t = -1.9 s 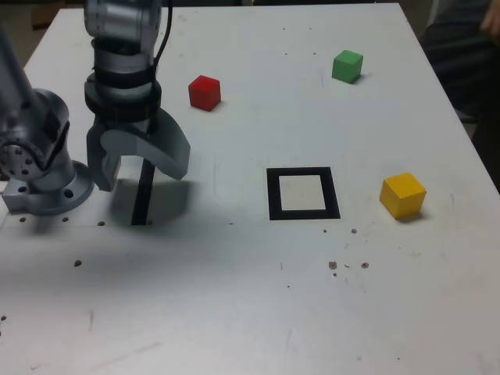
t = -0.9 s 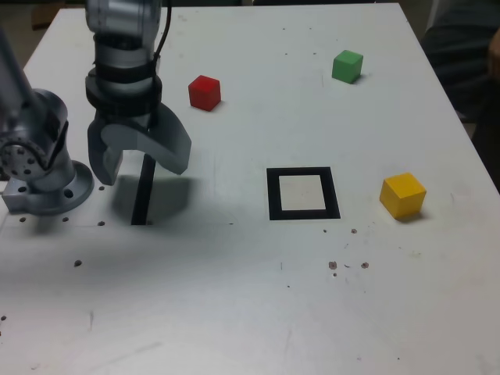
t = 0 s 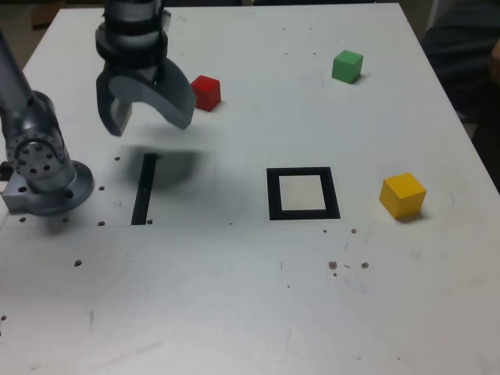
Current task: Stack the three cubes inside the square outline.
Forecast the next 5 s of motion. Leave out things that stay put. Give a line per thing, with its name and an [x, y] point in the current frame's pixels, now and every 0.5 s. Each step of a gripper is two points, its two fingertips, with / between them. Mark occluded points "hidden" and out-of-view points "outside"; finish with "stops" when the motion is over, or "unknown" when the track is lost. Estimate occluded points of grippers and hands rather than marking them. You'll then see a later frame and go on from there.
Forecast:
red cube: [205, 93] [205, 93] [205, 93] [205, 93] [205, 93] [203, 94] [202, 93] [200, 91] [208, 90] [217, 91] [225, 104]
gripper: [189, 143]/[125, 129] [202, 118]/[142, 98] [209, 103]/[154, 78] [222, 104]/[170, 79] [229, 112]/[181, 89] [224, 117]/[190, 100] [209, 107]/[195, 101] [209, 105]/[195, 99] [220, 100]/[205, 95] [227, 106]/[210, 101] [240, 119]/[222, 114]

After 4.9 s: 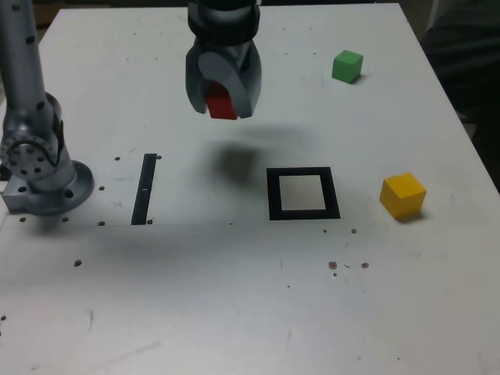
red cube: [223, 100] [234, 122] [258, 143] [280, 163] [292, 175] [299, 184] stops
gripper: [235, 115]/[217, 110] [244, 136]/[225, 132] [268, 159]/[249, 155] [288, 178]/[268, 175] [301, 188]/[282, 185] [345, 201]/[280, 187] [342, 197]/[276, 185] [334, 173]/[266, 159] [369, 160]/[301, 136] [407, 171]/[343, 137] [411, 183]/[358, 138]

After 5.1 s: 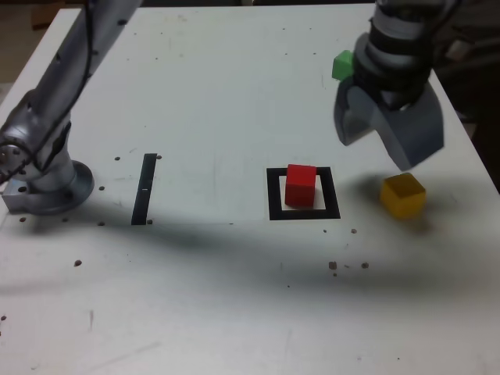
yellow cube: [402, 195] [402, 195] [402, 196] [399, 188] [389, 168] [370, 148] [315, 130] [298, 138] [302, 152] [303, 157] [304, 161]
gripper: [415, 189]/[364, 142] [425, 219]/[378, 169] [422, 231]/[384, 186] [404, 214]/[389, 197] [404, 213]/[390, 197] [379, 164]/[359, 152] [321, 140]/[300, 132] [303, 156]/[282, 150] [309, 171]/[287, 165] [345, 185]/[286, 170] [350, 180]/[281, 165]

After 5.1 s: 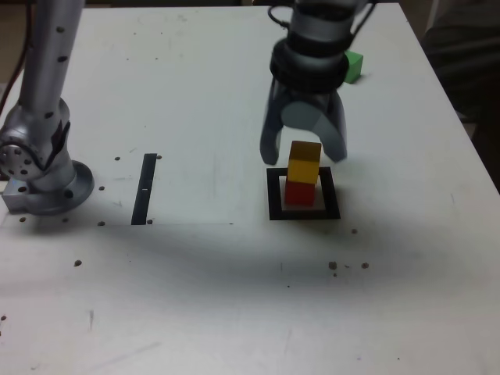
green cube: [348, 66] [348, 66] [348, 66] [348, 66] [348, 66] [347, 66] [346, 65] [345, 65] [334, 51] [310, 40] [300, 73]
gripper: [346, 171]/[277, 157] [340, 125]/[274, 110] [347, 82]/[288, 67] [360, 68]/[308, 48] [368, 68]/[322, 45] [376, 79]/[336, 57] [357, 78]/[340, 69] [353, 76]/[340, 69] [344, 61]/[330, 53] [323, 50]/[306, 43] [303, 76]/[283, 69]

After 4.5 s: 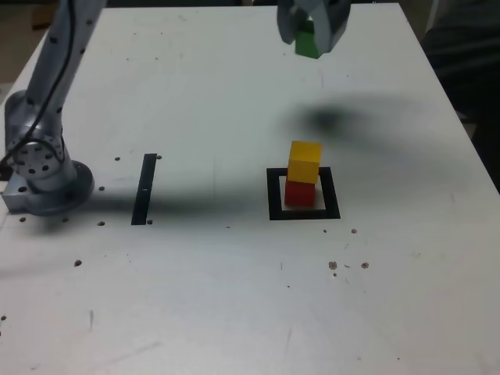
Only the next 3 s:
green cube: [310, 40] [300, 73] [291, 106] [297, 124] [303, 136] [305, 138] [308, 140]
gripper: [323, 50]/[306, 43] [303, 76]/[283, 69] [303, 118]/[281, 111] [307, 138]/[285, 130] [356, 158]/[290, 137] [365, 151]/[290, 133] [314, 123]/[238, 110]

